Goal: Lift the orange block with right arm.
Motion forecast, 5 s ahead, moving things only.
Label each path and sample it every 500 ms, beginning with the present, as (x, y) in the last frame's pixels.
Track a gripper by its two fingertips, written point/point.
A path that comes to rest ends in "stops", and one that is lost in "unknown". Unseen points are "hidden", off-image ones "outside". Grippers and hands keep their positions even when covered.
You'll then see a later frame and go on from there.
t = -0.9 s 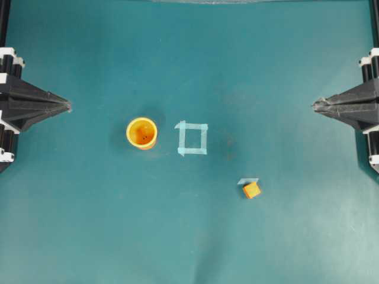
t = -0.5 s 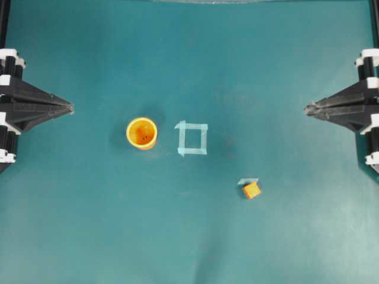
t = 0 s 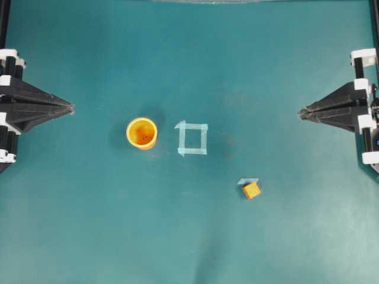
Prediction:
right gripper: (298, 113)/(298, 117) (305, 106)/(307, 128) (285, 124)/(292, 148) (266, 142)/(276, 167) (251, 163)/(263, 188) (244, 174)/(256, 199) (242, 177)/(253, 201) (244, 178)/(255, 200) (246, 179)/(256, 200) (249, 184)/(255, 197) (250, 183)/(255, 196)

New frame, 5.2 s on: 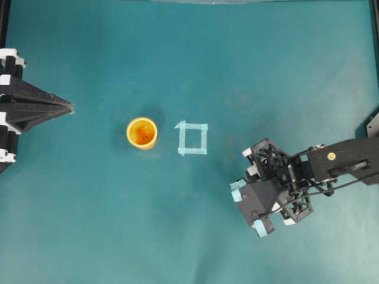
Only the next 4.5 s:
right gripper: (250, 183)/(256, 196) (256, 180)/(262, 193) (254, 180)/(261, 193) (259, 179)/(266, 192) (263, 178)/(270, 192) stops

